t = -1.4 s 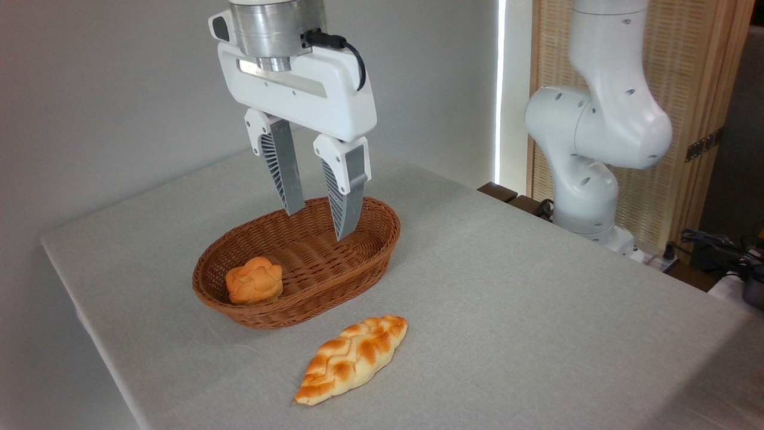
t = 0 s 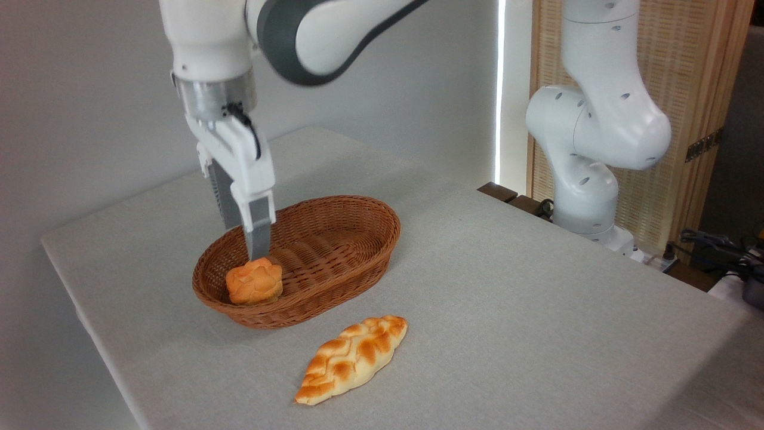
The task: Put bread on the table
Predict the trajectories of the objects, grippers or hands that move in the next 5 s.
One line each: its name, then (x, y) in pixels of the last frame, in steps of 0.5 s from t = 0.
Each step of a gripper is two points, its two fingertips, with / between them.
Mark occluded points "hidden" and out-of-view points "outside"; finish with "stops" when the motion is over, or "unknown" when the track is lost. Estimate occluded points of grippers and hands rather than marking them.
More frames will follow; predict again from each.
round orange bread roll: (254, 282) (257, 283) (259, 285) (260, 285) (272, 272) (304, 271) (357, 300) (410, 330) (427, 345) (425, 337) (425, 336)
robot gripper: (234, 226)/(258, 260) (242, 247)/(261, 276) (251, 268)/(264, 292) (256, 278)/(264, 296) (267, 266)/(273, 279) (299, 263)/(306, 275) (350, 291)/(360, 303) (401, 319)/(414, 331) (412, 321)/(437, 344) (338, 255)/(378, 286) (293, 192)/(339, 223)

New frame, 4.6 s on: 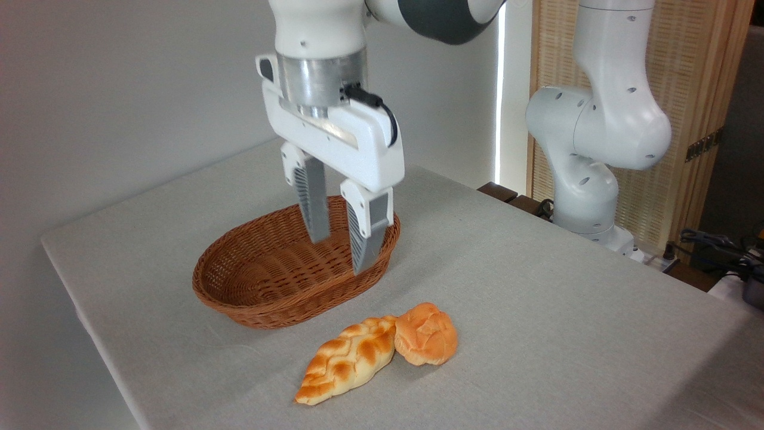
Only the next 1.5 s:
robot gripper: (320, 239)/(363, 271) (286, 180)/(333, 211) (284, 192)/(328, 220) (282, 202)/(323, 227)

